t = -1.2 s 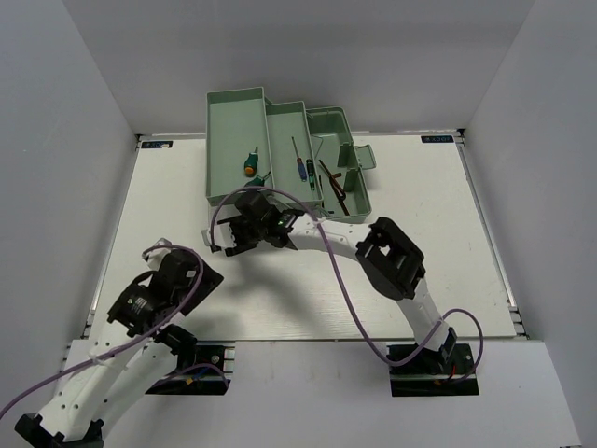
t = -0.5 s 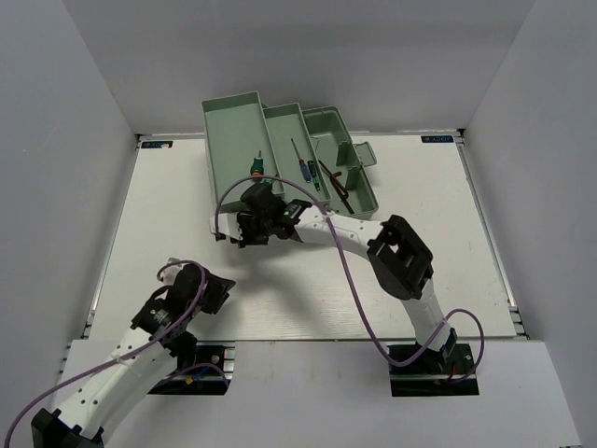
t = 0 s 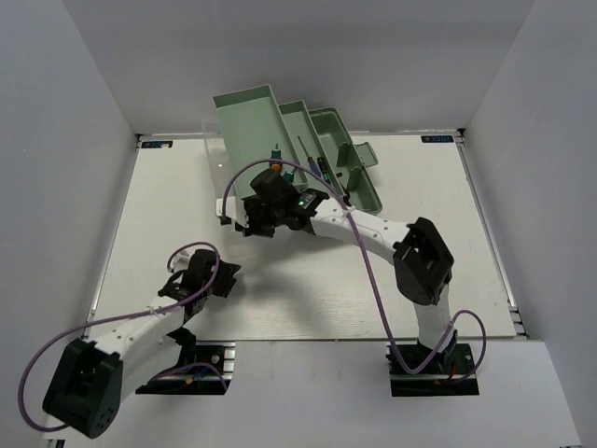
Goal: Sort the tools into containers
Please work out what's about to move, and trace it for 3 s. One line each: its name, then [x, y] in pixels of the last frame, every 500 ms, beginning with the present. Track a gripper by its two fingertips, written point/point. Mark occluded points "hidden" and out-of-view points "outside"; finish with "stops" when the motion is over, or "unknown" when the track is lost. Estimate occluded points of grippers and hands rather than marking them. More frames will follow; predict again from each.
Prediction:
green toolbox with clear lid: [285, 159] [282, 163] [284, 163] [298, 159] [313, 152] [329, 149] [339, 158]
stubby screwdriver with orange cap: [275, 160] [293, 160] [305, 157] [312, 151] [326, 151] [342, 160] [352, 165]
stubby green screwdriver: [286, 178] [304, 178] [315, 176] [320, 170] [332, 170] [348, 178] [348, 181]
robot's left gripper: [233, 278]/[237, 266] [227, 253]/[229, 240] [239, 216]/[242, 204] [239, 195]/[243, 183] [247, 141]/[252, 131] [290, 126]/[294, 118] [277, 128]/[288, 115]
robot's right gripper: [245, 231]/[245, 231] [252, 226]/[252, 226] [255, 225]/[257, 201] [334, 135]/[334, 135] [368, 169]/[387, 166] [367, 187]/[385, 187] [403, 156]/[431, 150]

